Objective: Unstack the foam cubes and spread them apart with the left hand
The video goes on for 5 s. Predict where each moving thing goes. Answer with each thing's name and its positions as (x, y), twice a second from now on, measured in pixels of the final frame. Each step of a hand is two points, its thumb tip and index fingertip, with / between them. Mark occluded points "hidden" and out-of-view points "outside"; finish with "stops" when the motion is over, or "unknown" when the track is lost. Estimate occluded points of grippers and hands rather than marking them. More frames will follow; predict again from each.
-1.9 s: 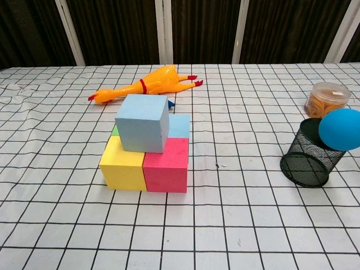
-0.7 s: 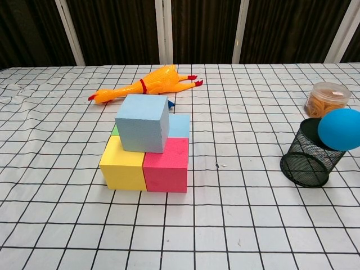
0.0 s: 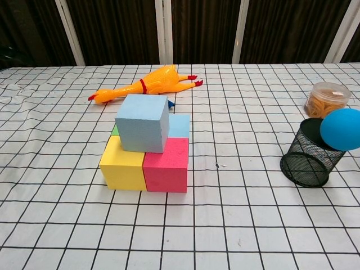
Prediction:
light blue foam cube: (143, 123) (143, 123) (143, 123) (147, 119) (101, 80) (30, 57) (9, 73) (56, 115) (56, 125) stops
left robot hand: outside (60, 138)/(103, 77) (101, 136)/(139, 75) (133, 137)/(159, 93) (90, 99)/(115, 53) (19, 76)/(44, 30) (8, 83)/(16, 43) (67, 111)/(90, 59) (69, 104)/(99, 40) (37, 160)/(85, 102) (67, 191)/(116, 132)

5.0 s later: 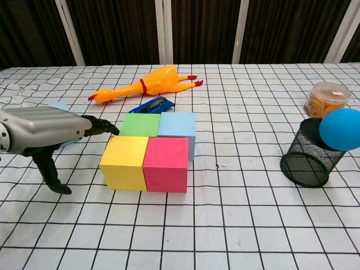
yellow foam cube: (125, 163) (125, 163) (111, 149) (103, 113) (112, 90) (118, 94) (116, 100) stops
green foam cube: (140, 136) (172, 135) (174, 135) (175, 136) (175, 136) (175, 136) (175, 136) (175, 136) (179, 135) (180, 136) (178, 132)
light blue foam cube: (177, 136) (208, 132) (210, 132) (210, 132) (210, 132) (210, 132) (210, 132) (210, 132) (215, 132) (219, 132) (220, 132)
red foam cube: (166, 165) (166, 165) (166, 165) (166, 165) (166, 165) (166, 165) (166, 165) (166, 165) (176, 165) (185, 164) (192, 165)
left robot hand: (70, 192)/(118, 133) (110, 190)/(151, 135) (103, 169)/(134, 126) (98, 130)/(123, 90) (103, 96)/(123, 52) (120, 93)/(138, 39) (134, 114)/(160, 52) (138, 152)/(167, 93) (152, 166)/(181, 109) (164, 164)/(191, 112) (169, 155)/(193, 109)

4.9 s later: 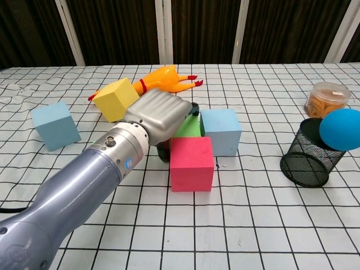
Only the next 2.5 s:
green foam cube: (181, 136) (170, 113) (121, 135) (88, 159) (83, 176) (83, 176)
left robot hand: (171, 160)/(196, 114) (161, 135)/(182, 89) (111, 155)/(141, 110) (70, 176)/(114, 127) (37, 171)/(99, 111) (12, 143)/(79, 76)

